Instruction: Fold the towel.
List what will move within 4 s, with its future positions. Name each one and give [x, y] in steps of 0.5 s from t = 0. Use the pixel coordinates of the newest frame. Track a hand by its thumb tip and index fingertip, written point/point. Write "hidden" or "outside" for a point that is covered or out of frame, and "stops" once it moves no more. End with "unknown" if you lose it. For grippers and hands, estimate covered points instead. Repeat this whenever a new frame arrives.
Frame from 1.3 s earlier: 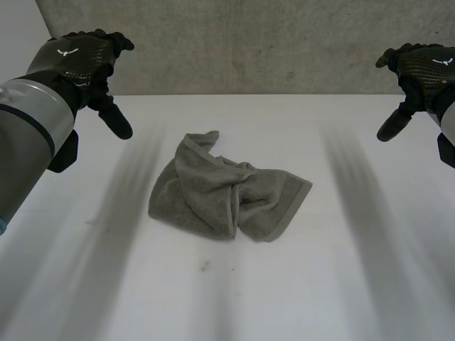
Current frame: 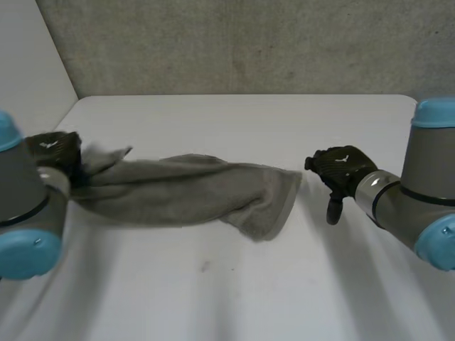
gray towel: [195, 193] [176, 198] [150, 201] [124, 168] [199, 92] [224, 192] stops
left black-gloved robot hand: [86, 179]/[82, 163] [57, 188]/[58, 171] [28, 185]/[34, 165] [18, 119]/[23, 99] [82, 52]/[84, 38] [139, 178]/[138, 148] [136, 179]/[128, 105] [152, 185]/[145, 130] [168, 191]/[161, 154]
right black-gloved robot hand: [332, 222]/[306, 167] [286, 209]/[260, 153] [233, 202]/[209, 149] [185, 175]/[168, 145] [249, 57]/[234, 45] [273, 231]/[239, 204] [290, 213]/[258, 171] [310, 221]/[285, 184] [329, 229]/[312, 198]

